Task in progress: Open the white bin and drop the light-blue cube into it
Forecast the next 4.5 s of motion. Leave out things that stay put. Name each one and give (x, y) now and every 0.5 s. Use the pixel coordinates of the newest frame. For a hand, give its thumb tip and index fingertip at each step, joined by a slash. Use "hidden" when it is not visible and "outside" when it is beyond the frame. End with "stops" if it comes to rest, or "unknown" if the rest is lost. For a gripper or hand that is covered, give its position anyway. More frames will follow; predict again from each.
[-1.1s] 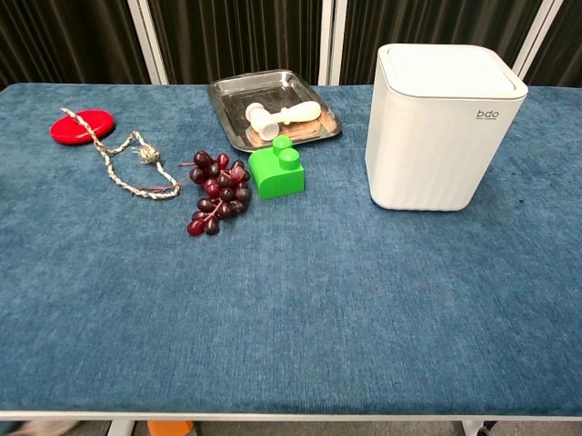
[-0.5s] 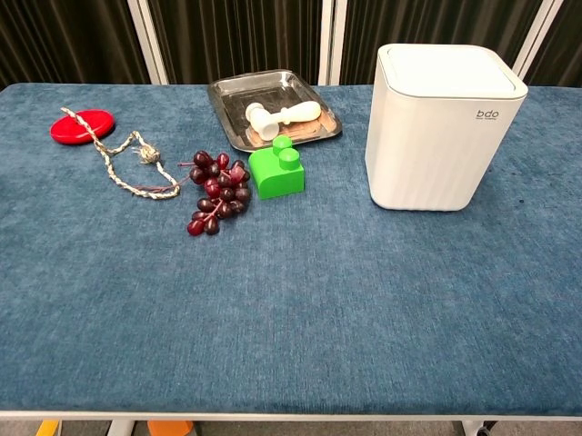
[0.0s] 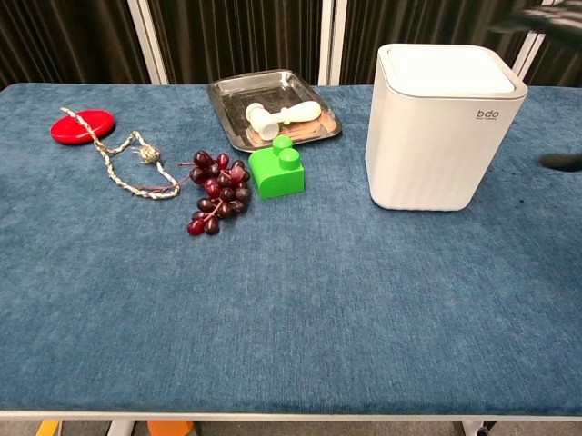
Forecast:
white bin with hinged lid: (436, 125) (436, 125) (436, 124) (437, 107) stops
black and white robot hand: (540, 161)/(492, 28) (478, 169)/(446, 81) (484, 156)/(454, 69) outside outside outside outside outside (501, 30)/(496, 0) outside

